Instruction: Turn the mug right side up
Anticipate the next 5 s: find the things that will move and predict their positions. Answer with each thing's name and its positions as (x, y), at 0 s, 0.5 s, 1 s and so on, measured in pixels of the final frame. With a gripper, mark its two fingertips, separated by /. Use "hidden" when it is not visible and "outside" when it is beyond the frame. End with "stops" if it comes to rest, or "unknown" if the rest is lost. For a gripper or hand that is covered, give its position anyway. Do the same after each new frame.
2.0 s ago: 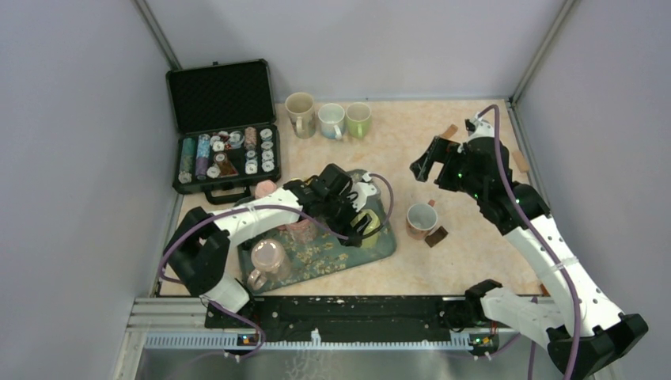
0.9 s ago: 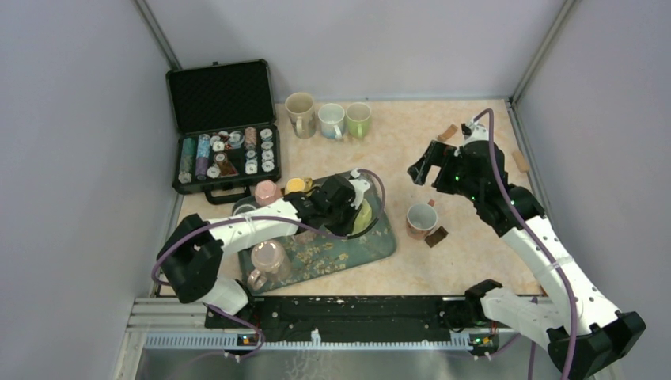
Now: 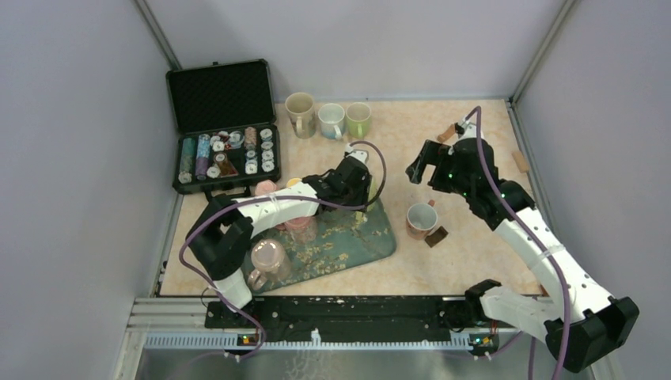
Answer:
lime green mug: (363, 194) (363, 194) (363, 194) (363, 194) (363, 194) (363, 187) (372, 161) (369, 132) (362, 122) stops
robot's left gripper: (352, 201)/(367, 204) (323, 177)/(343, 176) (314, 175)/(334, 173) (316, 175)/(337, 173) (316, 174)/(339, 172) (320, 173)/(341, 170) (332, 172)/(350, 164) (344, 158)/(355, 147) (355, 149)/(357, 140) (357, 145)/(356, 139) (357, 142)/(357, 140)
robot's right gripper: (408, 169)/(438, 176) (381, 189)/(410, 191) (352, 204)/(373, 205) (354, 204)/(368, 205) (358, 202)/(365, 203) (363, 197)/(365, 197) (373, 173)/(375, 174) (368, 143)/(369, 144) (361, 138)/(362, 139) stops

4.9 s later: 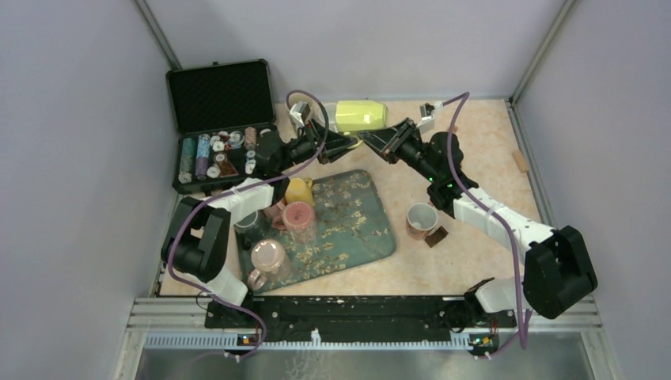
lime green mug: (361, 118) (365, 122) (367, 117) (387, 118) (402, 116) (394, 117) (390, 120) (389, 122) stops
robot's left gripper: (358, 143)/(357, 140) (359, 146)/(358, 143) (359, 137)/(360, 135) (376, 133)/(380, 132) (390, 133)/(394, 134) (385, 130)/(389, 131) (379, 134)/(383, 135) (376, 135)/(380, 136) (375, 139)/(379, 141) (377, 136)/(381, 138) (377, 131)/(388, 135)
robot's right gripper: (359, 134)/(360, 135) (357, 136)/(363, 143) (370, 141)/(391, 154) (429, 125)/(454, 138) (441, 130)/(469, 143) (442, 133)/(470, 146) (441, 135)/(469, 148) (435, 136)/(464, 148) stops

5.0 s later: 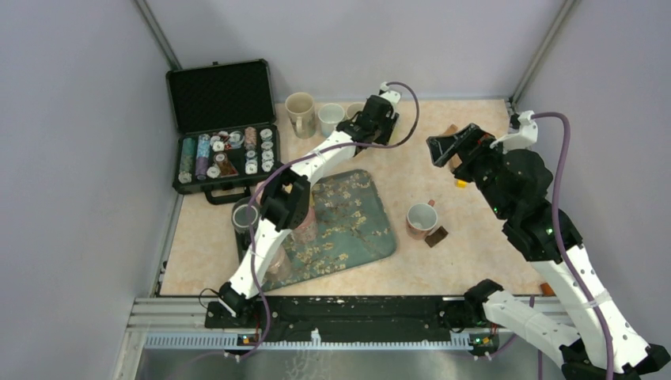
pink patterned mug: (300, 222) (300, 222) (300, 222) (300, 222) (300, 221) (304, 219) (312, 216) (323, 215) (324, 214) (329, 212) (334, 209)
robot's left gripper: (377, 131)/(388, 135) (372, 121)/(397, 129) (339, 144)/(366, 152) (290, 180)/(321, 184) (274, 212)/(304, 212) (289, 222)/(316, 221) (320, 232)/(345, 234) (319, 220)/(346, 226) (298, 221)/(327, 229) (319, 226)/(344, 235) (322, 227)/(334, 230)
robot's right gripper: (431, 137)/(459, 148) (425, 140)/(453, 150) (410, 155)/(439, 162) (395, 168)/(423, 174) (391, 170)/(418, 176) (392, 173)/(419, 179) (394, 175)/(422, 180) (397, 177)/(425, 183) stops

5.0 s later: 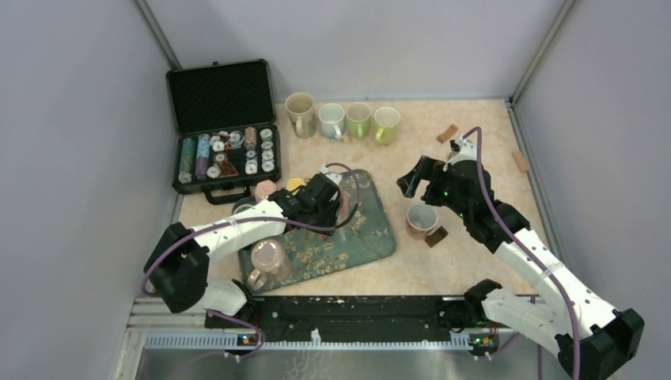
pink patterned mug: (333, 209) (335, 207) (337, 206) (337, 206) (338, 201) (349, 176) (357, 138) (373, 116) (388, 103) (396, 101) (400, 103)
robot's left gripper: (322, 226)/(334, 230) (323, 227)/(330, 229) (324, 222)/(332, 224) (326, 219)/(331, 221) (324, 219)/(329, 220) (339, 193)/(344, 195) (351, 153)/(356, 154) (366, 134)/(370, 135) (380, 124)/(383, 125) (391, 121)/(393, 122) (394, 125)/(396, 126)
robot's right gripper: (399, 180)/(427, 185) (399, 183)/(426, 188) (398, 185)/(425, 190) (397, 186)/(424, 191) (396, 188)/(423, 193) (392, 184)/(418, 188) (375, 173)/(395, 171) (378, 151)/(388, 149) (380, 147)/(385, 144) (383, 142)/(383, 140) (382, 139)/(382, 138)

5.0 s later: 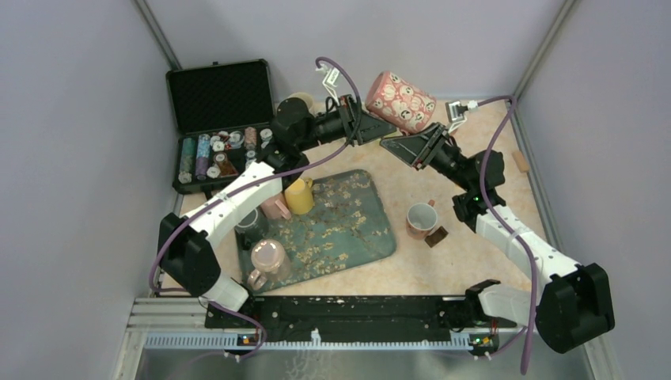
pink patterned mug: (401, 103) (400, 105) (399, 109) (401, 118) (412, 116) (432, 106) (429, 105) (423, 111) (421, 115) (418, 120) (417, 122)
robot's left gripper: (394, 125)/(396, 126) (394, 127)/(395, 128) (391, 129)/(397, 132) (376, 132)/(392, 138) (358, 141)/(380, 149) (343, 148)/(367, 158) (341, 151)/(365, 161) (339, 154)/(363, 165) stops
robot's right gripper: (382, 139)/(382, 138) (382, 139)/(382, 139) (384, 142)/(385, 142) (387, 149)/(388, 150) (397, 144)/(400, 145) (425, 133)/(428, 135) (423, 128)/(427, 129) (417, 134)/(421, 135) (419, 140)/(422, 142) (415, 144)/(419, 145) (415, 147)/(418, 147)

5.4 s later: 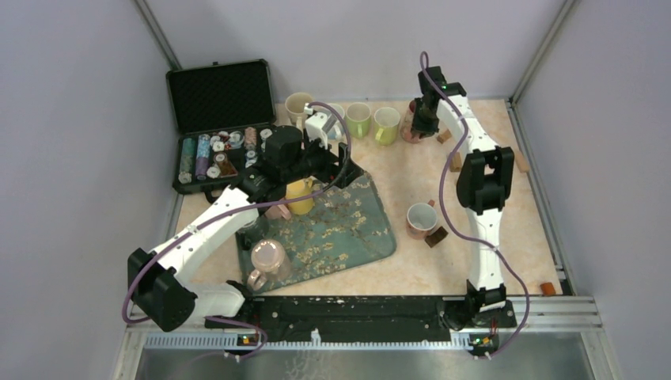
yellow mug: (299, 195) (299, 195) (299, 195) (299, 195) (299, 195) (299, 195) (299, 195) (299, 197) (299, 204) (296, 214) (296, 218)
robot's left gripper: (339, 159)/(363, 170) (339, 159)/(362, 171) (336, 159)/(360, 169) (313, 173)/(340, 180) (284, 191)/(314, 189) (282, 180)/(311, 177) (292, 172)/(320, 171) (305, 175)/(332, 176) (315, 182)/(341, 184) (321, 205)/(347, 208) (293, 192)/(323, 192)
robot's right gripper: (413, 137)/(418, 138) (409, 136)/(417, 137) (406, 132)/(424, 136) (400, 130)/(429, 136) (382, 138)/(411, 142) (379, 142)/(407, 146) (378, 142)/(406, 145) (378, 144)/(406, 148) stops

